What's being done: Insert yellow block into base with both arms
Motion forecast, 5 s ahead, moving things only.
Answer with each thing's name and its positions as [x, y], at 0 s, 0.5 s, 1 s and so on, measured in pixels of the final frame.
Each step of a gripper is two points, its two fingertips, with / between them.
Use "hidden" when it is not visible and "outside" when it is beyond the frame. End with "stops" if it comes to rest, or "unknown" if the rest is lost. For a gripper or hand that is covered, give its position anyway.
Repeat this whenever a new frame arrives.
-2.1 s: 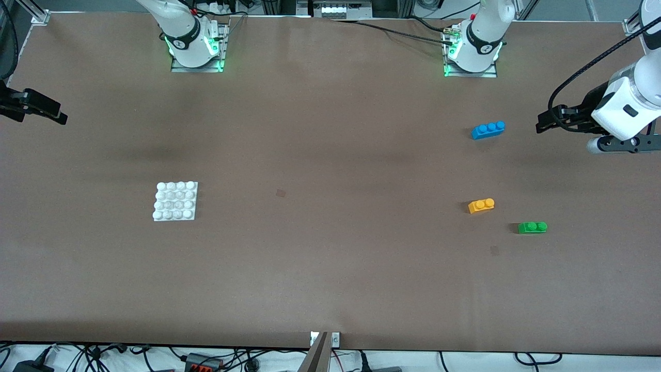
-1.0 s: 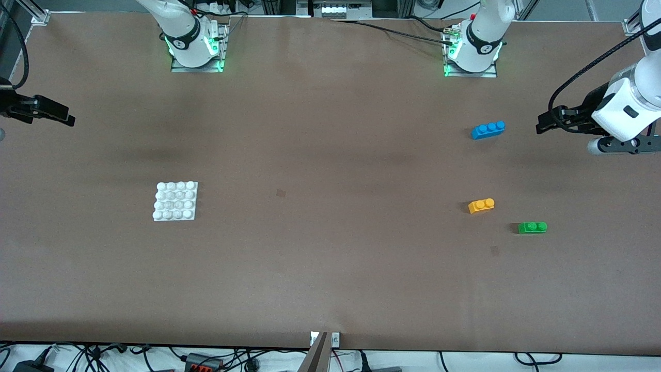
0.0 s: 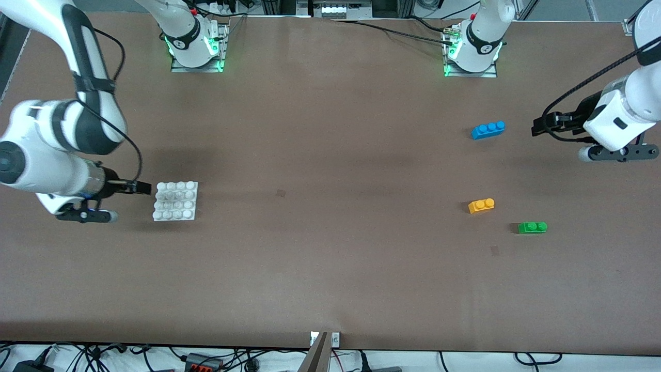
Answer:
white studded base: [176, 202] [176, 202] [176, 202] [176, 202] [176, 202] [181, 201] [202, 197] [231, 191] [259, 188] [286, 188] [313, 187]
robot's left gripper: [533, 132]/[570, 132] [502, 172]/[534, 169] [471, 188]/[498, 184] [467, 202]/[493, 197] [469, 203]/[495, 200] [469, 204]/[494, 201] stops
robot's right gripper: [117, 189]/[148, 191] [143, 200]/[170, 203] [151, 204]/[177, 206] [152, 204]/[177, 206] [155, 205]/[175, 207] [155, 206]/[175, 208] [187, 205]/[208, 205] [217, 195]/[237, 194] [241, 194]/[261, 194] [272, 195]/[291, 195] [294, 192]/[312, 192]

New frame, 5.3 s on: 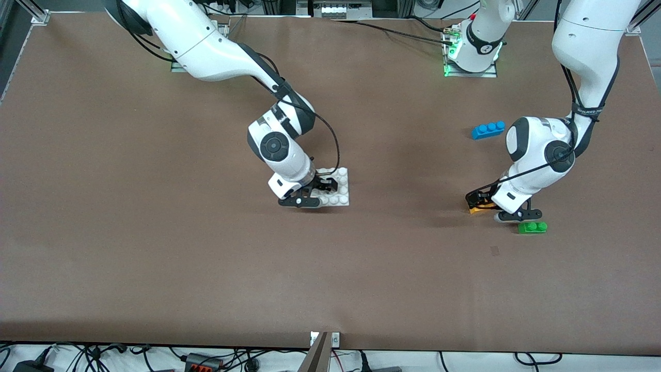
white studded base: [328, 187] [338, 186] stops
yellow block: [481, 206] [481, 206] [481, 206] [481, 206] [481, 206] [481, 206] [481, 205] [475, 201] [453, 191] [408, 183] [360, 176]
robot's left gripper: [470, 206]/[496, 205] [470, 206]/[495, 204] [470, 206]/[494, 205] [470, 206]/[492, 205] [471, 206]/[490, 206] [471, 207]/[489, 206] [471, 207]/[489, 206] [471, 202]/[490, 202] [446, 187]/[466, 189] [388, 172]/[409, 172] [347, 171]/[367, 168]
robot's right gripper: [310, 192]/[328, 192] [321, 190]/[339, 190] [321, 192]/[340, 192] [254, 199]/[281, 198] [144, 192]/[175, 190] [63, 157]/[101, 154] [49, 141]/[87, 141] [15, 125]/[57, 126] [18, 120]/[58, 122] stops

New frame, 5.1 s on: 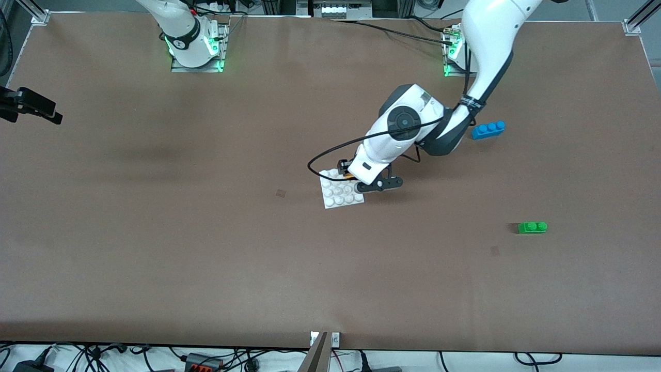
robot's left gripper: [345, 173]/[364, 170] [332, 178]/[352, 175] stops

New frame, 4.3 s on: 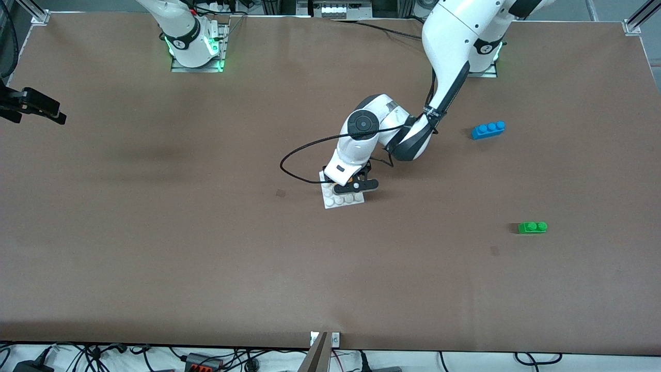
robot's left gripper: [333, 180]/[351, 177] [332, 180]/[351, 177] [332, 180]/[351, 176] [331, 179]/[350, 175] [331, 179]/[351, 175] [330, 182]/[356, 176] [341, 189]/[368, 182] [371, 193]/[399, 189] [422, 186]/[452, 182] [478, 170]/[512, 166] [509, 145]/[545, 139]

